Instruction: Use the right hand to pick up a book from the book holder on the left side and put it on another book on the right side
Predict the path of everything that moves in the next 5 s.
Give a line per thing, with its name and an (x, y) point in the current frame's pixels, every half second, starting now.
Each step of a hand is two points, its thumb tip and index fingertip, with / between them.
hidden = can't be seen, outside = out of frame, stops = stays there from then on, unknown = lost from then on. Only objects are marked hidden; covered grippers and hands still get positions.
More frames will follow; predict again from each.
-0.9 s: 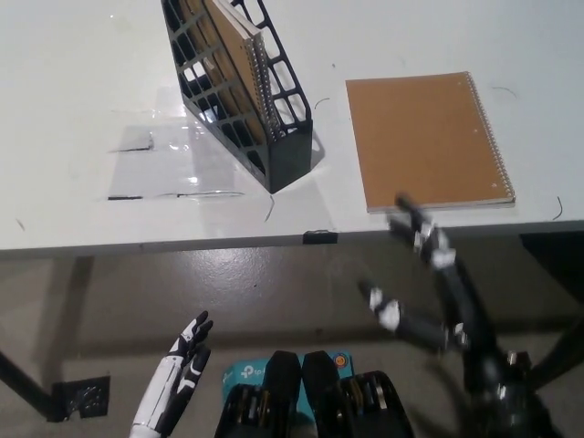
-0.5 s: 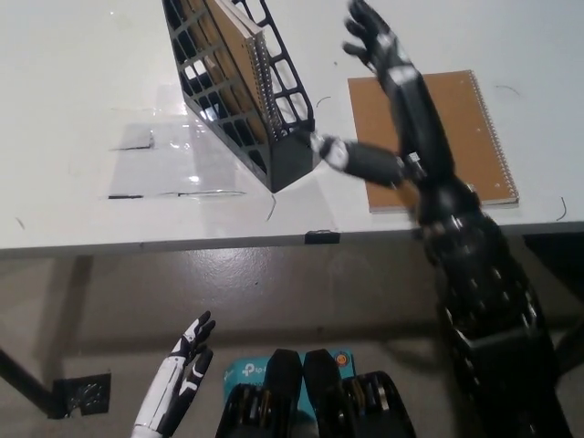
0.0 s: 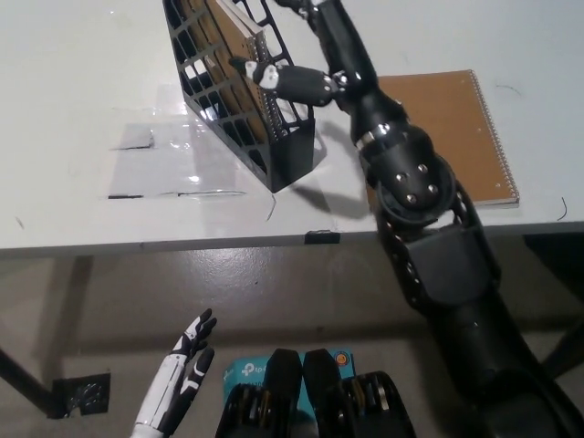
brown spiral notebook: (232, 68) (232, 68) (232, 68) (232, 68) (232, 68) (231, 61) (235, 48) (245, 18) (297, 8) (377, 18) (450, 55)
right robot hand: (231, 61)/(278, 0) (204, 72)/(255, 0) (199, 78)/(245, 0) (204, 84)/(233, 0) (209, 96)/(235, 11) (236, 69)/(255, 26) (240, 44)/(265, 14) (276, 0)/(297, 0) (348, 0)/(368, 0) (433, 0)/(450, 0) (497, 0)/(509, 0)

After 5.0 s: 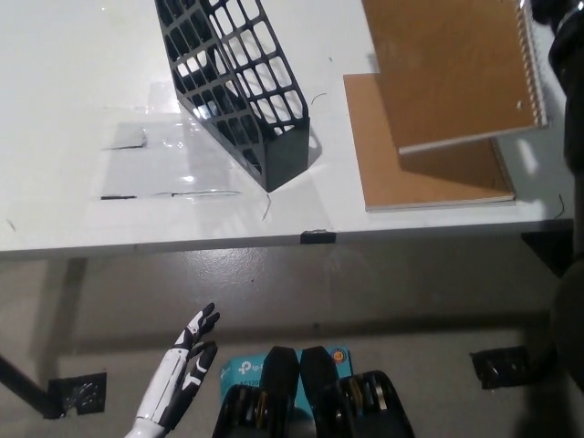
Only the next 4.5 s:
brown spiral notebook: (450, 55) (412, 115) (431, 122) (457, 117) (437, 127) (416, 135) stops
left robot hand: (214, 345)/(213, 304) (214, 345)/(213, 304) (214, 345)/(213, 304) (214, 344)/(213, 304) (214, 341)/(213, 301) (215, 339)/(214, 298) (216, 335)/(216, 294) (219, 323)/(217, 283) (221, 308)/(219, 269) (212, 286)/(211, 247)
right robot hand: (497, 0)/(509, 0) (451, 7)/(447, 18) (486, 28)/(482, 35) (509, 19)/(516, 18) (506, 32)/(516, 12) (503, 17)/(520, 5) (502, 11)/(535, 0) (484, 83)/(533, 24) (447, 155)/(504, 45) (377, 244)/(422, 108)

